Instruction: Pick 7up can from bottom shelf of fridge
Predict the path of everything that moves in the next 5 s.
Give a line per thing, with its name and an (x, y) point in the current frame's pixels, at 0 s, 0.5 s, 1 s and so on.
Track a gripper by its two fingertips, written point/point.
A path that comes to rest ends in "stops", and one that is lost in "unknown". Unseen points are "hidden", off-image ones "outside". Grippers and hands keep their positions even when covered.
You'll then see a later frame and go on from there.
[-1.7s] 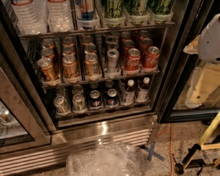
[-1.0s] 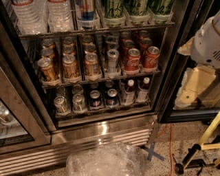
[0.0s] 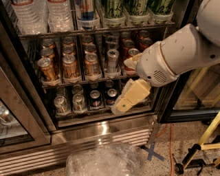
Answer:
robot gripper with yellow fingers: (114, 111)/(124, 62) (107, 110)/(119, 61) (91, 117)/(111, 67) (59, 122)/(94, 79) (32, 124)/(81, 91) (15, 123)/(75, 99) (14, 118)/(76, 95) (12, 120)/(74, 103) (5, 134)/(69, 120) (7, 140)/(70, 131) (30, 130)/(86, 130)

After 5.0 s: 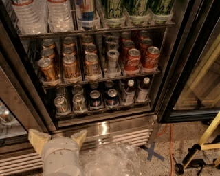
robot gripper with yellow fingers: (30, 130)/(86, 130) (47, 119)/(98, 127) (53, 114)/(102, 125) (58, 102)/(110, 108) (65, 95)/(111, 99) (73, 90)/(109, 94) (81, 86)/(106, 90) (87, 83)/(103, 85) (82, 80)/(103, 81) (81, 77)/(104, 78) (80, 74)/(105, 74)

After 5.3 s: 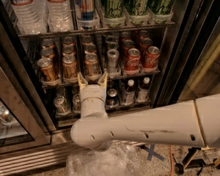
orange LaCroix can: (92, 65) (92, 65) (92, 65) (92, 65) (92, 65) (93, 65) (93, 65) (93, 62) (93, 55) (89, 61) (87, 69)
robot gripper with yellow fingers: (79, 73)/(106, 72) (79, 69)/(105, 68) (78, 65)/(104, 63) (79, 62)/(105, 60) (80, 60)/(105, 58) (82, 58)/(104, 57) (83, 58)/(102, 57) (83, 56)/(102, 54) (83, 49)/(102, 47) (78, 55)/(98, 52) (75, 63)/(96, 60)

